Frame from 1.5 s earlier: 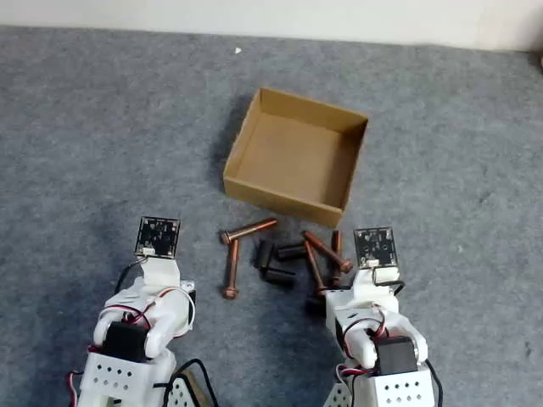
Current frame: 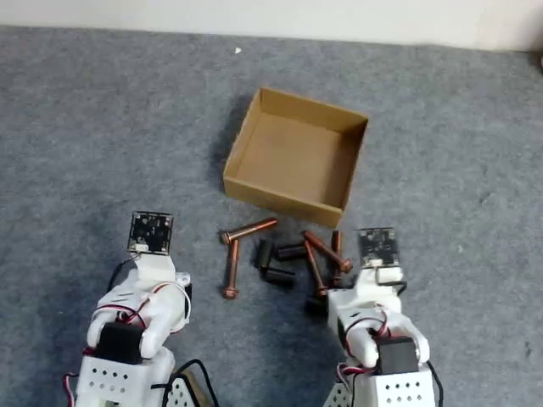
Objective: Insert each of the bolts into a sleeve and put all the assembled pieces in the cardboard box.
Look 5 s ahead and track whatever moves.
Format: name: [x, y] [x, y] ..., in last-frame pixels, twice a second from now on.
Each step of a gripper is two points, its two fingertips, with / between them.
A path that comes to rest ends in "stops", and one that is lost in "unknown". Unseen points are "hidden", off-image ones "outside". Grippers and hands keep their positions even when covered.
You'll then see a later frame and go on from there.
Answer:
black sleeve: [265, 254] [265, 254] [265, 254] hidden hidden hidden hidden hidden hidden [344, 226] [353, 225]
left gripper: [165, 275]/[171, 276] [157, 273]/[163, 274] [149, 271]/[155, 272] [141, 270]/[148, 270] [138, 270]/[145, 270] [138, 270]/[145, 270] [138, 270]/[145, 270] [149, 264]/[158, 265] [163, 256]/[175, 259] [177, 249]/[192, 254] [196, 239]/[214, 248]
right gripper: [352, 290]/[359, 289] [341, 269]/[350, 267] [324, 252]/[335, 249] [279, 248]/[298, 243] [256, 250]/[279, 246] [257, 253]/[275, 253] [259, 239]/[274, 237] [280, 233]/[295, 231] [306, 230]/[321, 229] [332, 226]/[348, 227] [345, 225]/[361, 226]

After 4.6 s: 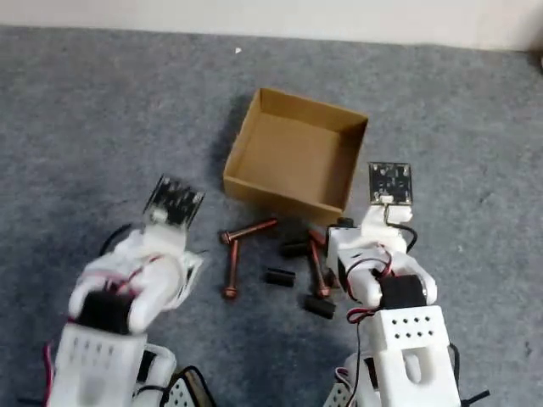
black sleeve: [344, 226] [355, 225] [365, 225] [369, 225] [369, 225] [369, 225] [349, 225] [328, 226] [310, 230] [292, 234] [285, 231]
copper bolt: [249, 231] [249, 231] [249, 231] [244, 224] [242, 215] [232, 230] [223, 220] [215, 211] [232, 201] [257, 193] [275, 197]
left gripper: [180, 248]/[195, 253] [200, 237]/[219, 247] [219, 226]/[243, 241] [226, 220]/[238, 234] [222, 210]/[232, 221] [219, 217]/[226, 223] [211, 206]/[220, 209] [203, 195]/[215, 194] [220, 188]/[235, 186] [242, 182]/[261, 179] [260, 183]/[281, 180]
right gripper: [337, 226]/[353, 226] [347, 225]/[363, 226] [357, 224]/[373, 226] [361, 224]/[377, 226] [361, 224]/[377, 226] [361, 224]/[377, 226] [340, 226]/[357, 226] [319, 228]/[337, 225] [301, 232]/[318, 227] [284, 237]/[301, 230] [277, 235]/[294, 227]

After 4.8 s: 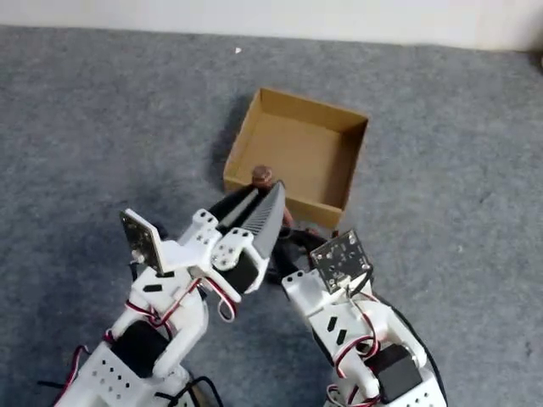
black sleeve: [285, 235] [285, 225] [283, 225] [283, 226] [287, 229] [307, 221] [315, 225] [315, 219] [314, 201] [313, 183] hidden
copper bolt: [275, 198] [274, 196] [274, 197] [275, 204] [285, 224] [307, 218] [316, 223] [315, 217] [314, 199] [313, 181] [315, 179]
left gripper: [260, 184]/[282, 181] [259, 181]/[281, 178] [260, 181]/[281, 179] [266, 194]/[283, 193] [268, 208]/[305, 219] [233, 191]/[248, 195] [196, 200]/[201, 202] [180, 215]/[185, 217] [180, 222]/[185, 223] [179, 229]/[184, 230] [179, 231]/[184, 232]
right gripper: [277, 238]/[294, 231] [277, 229]/[294, 220] [275, 229]/[292, 220] [275, 230]/[292, 220] [278, 233]/[296, 223] [298, 222]/[317, 216] [306, 225]/[325, 220] [306, 219]/[325, 215] [305, 201]/[323, 198] [304, 184]/[321, 181] [306, 178]/[327, 174]

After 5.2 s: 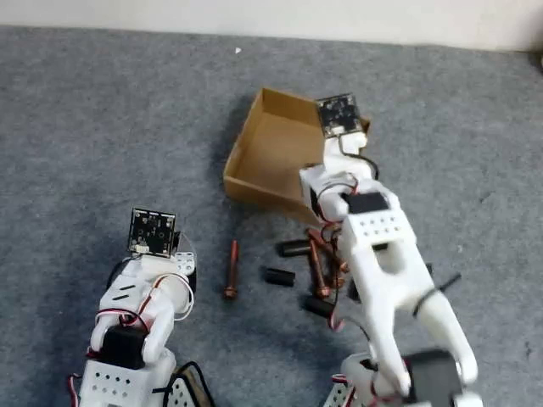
black sleeve: [280, 276] [280, 276] hidden hidden [294, 238] [303, 236] [320, 232] [336, 229] [343, 227] stops
copper bolt: [232, 270] [232, 270] [232, 270] [232, 270] [232, 270] [232, 270] [232, 270] [232, 270] [224, 264] [211, 255] [197, 246]
left gripper: [179, 231]/[184, 232] [163, 231]/[169, 232] [149, 224]/[155, 225] [153, 231]/[159, 232] [156, 238]/[163, 240] [170, 246]/[179, 248] [190, 253]/[204, 258] [211, 261]/[229, 268] [213, 260]/[230, 266] [204, 253]/[217, 258] [194, 245]/[203, 250]
right gripper: [307, 178]/[332, 174] [288, 231]/[307, 222] [270, 277]/[285, 261] [277, 263]/[291, 250] [284, 249]/[298, 238] [296, 241]/[311, 232] [312, 237]/[328, 231] [327, 233]/[345, 230] [333, 231]/[352, 230] stops

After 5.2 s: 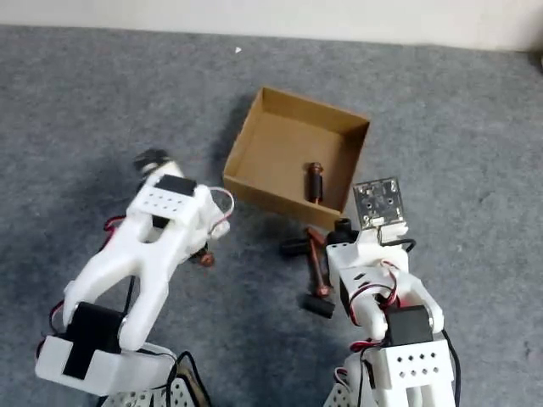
black sleeve: [343, 227] [343, 227] [343, 227] [343, 227] [343, 227] [343, 227] [343, 227] [343, 227] [343, 227] [338, 228] [320, 230]
copper bolt: [192, 242] [186, 239] [187, 242] [187, 242] [187, 242] [187, 242] [187, 235] hidden hidden hidden [223, 180]
left gripper: [190, 242]/[198, 247] [186, 237]/[193, 237] [181, 226]/[208, 213] [176, 207]/[220, 193] [181, 215]/[208, 216] [185, 222]/[196, 240] [193, 231]/[192, 242] [192, 207]/[194, 216] [197, 195]/[203, 204] [209, 190]/[220, 196] [217, 179]/[232, 181]
right gripper: [333, 231]/[352, 230] [333, 231]/[352, 230] [333, 231]/[352, 230] [333, 231]/[352, 230] [333, 231]/[352, 230] [333, 231]/[352, 230] [333, 231]/[352, 230] [333, 231]/[352, 230] [333, 231]/[352, 230] [329, 232]/[348, 229] [311, 235]/[329, 231]

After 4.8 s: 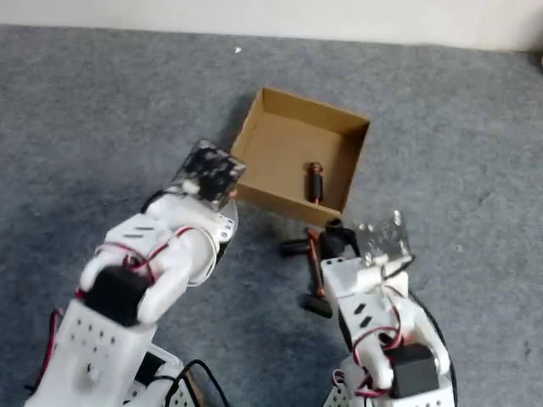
black sleeve: [334, 228] [298, 234] [279, 224] [280, 214] [282, 218] [282, 218] [281, 219] [283, 219] [293, 216] [301, 212] [305, 211]
copper bolt: [219, 185] [229, 174] [255, 184] [259, 191] [266, 192] [271, 198] [276, 208] [283, 216] [293, 213] [302, 210] [306, 209]
left gripper: [218, 188]/[232, 193] [217, 166]/[232, 163] [239, 174]/[257, 170] [246, 181]/[264, 178] [251, 180]/[272, 177] [257, 187]/[276, 185] [257, 196]/[287, 204] [250, 206]/[293, 225] [214, 210]/[253, 224] [163, 224]/[169, 226] [161, 253]/[168, 254]
right gripper: [325, 232]/[344, 229] [289, 240]/[308, 233] [270, 230]/[288, 222] [269, 217]/[289, 209] [271, 222]/[290, 211] [271, 222]/[290, 211] [271, 221]/[291, 211] [272, 220]/[293, 210] [282, 215]/[304, 207] [291, 211]/[313, 204] [294, 209]/[317, 203]

